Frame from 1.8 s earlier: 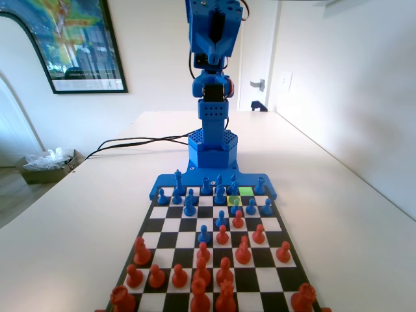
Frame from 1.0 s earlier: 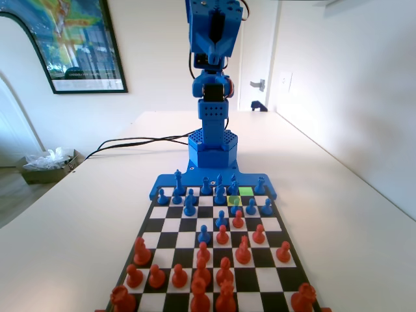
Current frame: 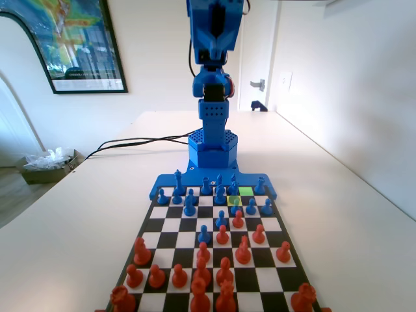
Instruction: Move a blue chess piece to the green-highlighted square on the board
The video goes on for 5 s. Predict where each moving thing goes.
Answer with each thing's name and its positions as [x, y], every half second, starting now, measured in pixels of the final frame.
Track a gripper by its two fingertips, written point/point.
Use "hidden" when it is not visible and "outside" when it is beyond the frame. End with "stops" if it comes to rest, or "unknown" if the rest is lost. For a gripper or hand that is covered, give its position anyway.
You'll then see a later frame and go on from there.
gripper: [213, 70]/[213, 70] [221, 58]/[221, 58] [233, 126]/[234, 126] [231, 167]/[233, 168] [228, 177]/[233, 180] [227, 178]/[231, 181] [227, 186]/[232, 189] [229, 192]/[235, 196] [229, 193]/[236, 198] [230, 194]/[236, 198] [231, 197]/[235, 200]

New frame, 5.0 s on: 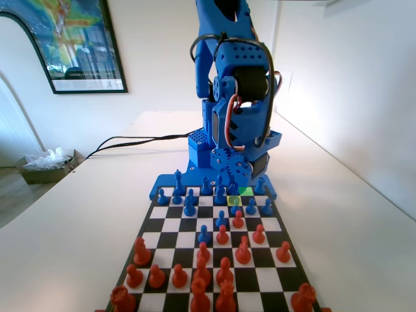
blue chess piece: [235, 193] [236, 193] [238, 190] [246, 186] [248, 182] [248, 181] [248, 181] stops
gripper: [231, 197]/[235, 200] [232, 197]/[234, 198] [235, 192]/[237, 193] [243, 188]/[245, 189] [240, 184]/[242, 185] [242, 182]/[244, 184] [242, 184]/[245, 185] [243, 185]/[245, 186] stops

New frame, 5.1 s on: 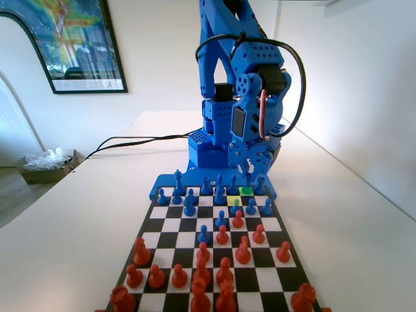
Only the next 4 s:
gripper: [242, 187]/[245, 189] [239, 184]/[244, 186] [248, 173]/[251, 174] [239, 136]/[239, 136] [217, 69]/[217, 69] [212, 91]/[213, 91] [212, 82]/[212, 82] [209, 80]/[209, 80] [209, 80]/[209, 80]

